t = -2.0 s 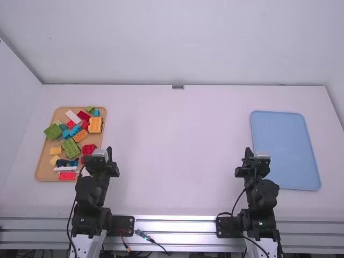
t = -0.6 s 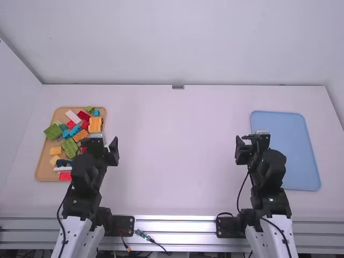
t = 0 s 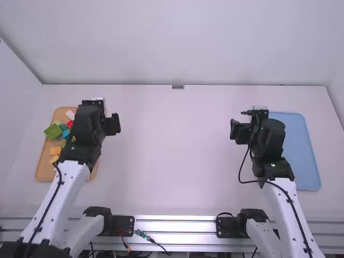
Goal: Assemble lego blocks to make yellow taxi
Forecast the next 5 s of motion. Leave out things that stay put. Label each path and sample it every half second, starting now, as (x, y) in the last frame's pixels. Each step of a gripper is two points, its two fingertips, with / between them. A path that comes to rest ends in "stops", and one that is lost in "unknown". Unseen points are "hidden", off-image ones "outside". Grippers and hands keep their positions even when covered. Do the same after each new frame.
robot's left gripper: (95, 117)/(116, 116) (79, 108)/(102, 107) (81, 116)/(102, 117) (83, 121)/(104, 121) (85, 126)/(104, 126) (87, 125)/(102, 125) (88, 127)/(103, 127) (89, 126)/(101, 126) (87, 127)/(103, 126) (87, 128)/(103, 126) (83, 127)/(99, 124)
robot's right gripper: (231, 121)/(252, 120) (227, 113)/(250, 112) (226, 112)/(249, 111) (226, 112)/(249, 112) (226, 113)/(249, 112) (226, 114)/(249, 113) (226, 114)/(249, 113) (226, 114)/(249, 113) (226, 114)/(249, 113) (228, 114)/(252, 113) (225, 114)/(248, 113)

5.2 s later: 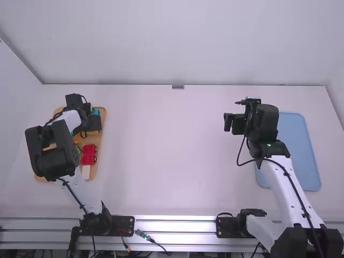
yellow wheeled lego car base: (93, 126) (93, 126) (92, 127) (92, 128) (92, 128) (92, 128) (92, 128) (92, 128) (91, 121) (133, 133) (168, 149)
robot's left gripper: (83, 128)/(99, 125) (83, 127)/(99, 126) (85, 127)/(97, 127) (86, 130)/(98, 129) (83, 130)/(100, 127) (84, 129)/(99, 128) (84, 131)/(100, 130) (87, 130)/(98, 130) (84, 120)/(95, 119) (119, 119)/(130, 122) (167, 148)/(169, 159)

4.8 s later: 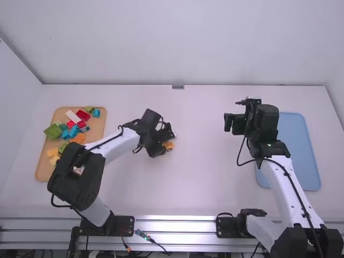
yellow wheeled lego car base: (164, 143) (173, 159) stops
robot's left gripper: (156, 141)/(161, 150) (171, 151)/(172, 162) (173, 152)/(174, 163) (170, 152)/(172, 172) (145, 123)/(155, 141) (79, 129)/(101, 125) (53, 156)/(62, 135) (53, 162)/(57, 141) (51, 154)/(54, 137) (52, 156)/(54, 140) (54, 156)/(55, 142)

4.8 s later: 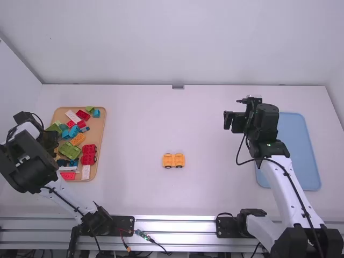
yellow lego brick: (53, 152) (53, 152) (53, 152) (53, 152) hidden hidden hidden hidden hidden (82, 113) (159, 128)
robot's left gripper: (54, 156)/(55, 142) (55, 156)/(56, 138) (56, 159)/(55, 141) (54, 154)/(53, 136) (51, 154)/(48, 140) (55, 157)/(51, 144) (55, 155)/(53, 148) (55, 154)/(54, 151) (59, 147)/(59, 143) (77, 116)/(80, 114) (155, 128)/(157, 131)
robot's right gripper: (224, 112)/(248, 112) (224, 113)/(248, 112) (224, 113)/(248, 112) (224, 113)/(248, 112) (224, 113)/(248, 112) (224, 113)/(248, 112) (224, 113)/(248, 113) (224, 113)/(248, 113) (219, 111)/(241, 109) (201, 109)/(215, 103) (188, 123)/(191, 115)

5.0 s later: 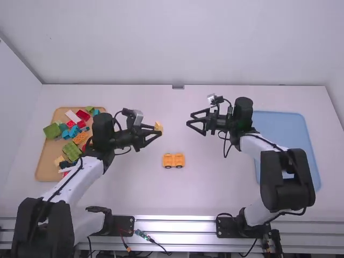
yellow lego brick: (159, 128) (168, 129) (174, 130) (176, 130) (178, 130) (183, 125) (193, 127) (197, 137) (200, 147) (203, 157) (199, 160)
robot's left gripper: (155, 128)/(157, 131) (169, 126)/(170, 130) (177, 133)/(178, 137) (178, 132)/(178, 135) (178, 131)/(178, 134) (175, 126)/(179, 136) (170, 134)/(178, 141) (152, 116)/(165, 130) (134, 99)/(151, 109) stops
robot's right gripper: (188, 123)/(191, 115) (179, 132)/(178, 120) (177, 134)/(176, 121) (176, 133)/(176, 123) (176, 130)/(176, 126) (179, 125)/(179, 121) (189, 126)/(192, 124) (195, 136)/(199, 132) (198, 141)/(203, 140) (205, 152)/(209, 156) (200, 157)/(201, 162)

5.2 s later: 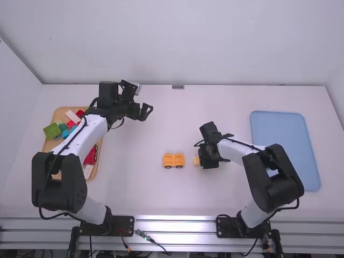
robot's left gripper: (134, 101)/(152, 108) (134, 102)/(152, 108) (134, 101)/(152, 108) (143, 108)/(156, 121) (159, 131)/(159, 152) (162, 140)/(163, 162) (166, 146)/(166, 167) (172, 146)/(171, 166) stops
robot's right gripper: (201, 158)/(202, 163) (201, 154)/(203, 164) (204, 150)/(206, 158) (203, 140)/(209, 144) (199, 158)/(205, 138) (197, 160)/(196, 137) (200, 167)/(196, 147) (197, 166)/(194, 146) (195, 163)/(194, 153) stops

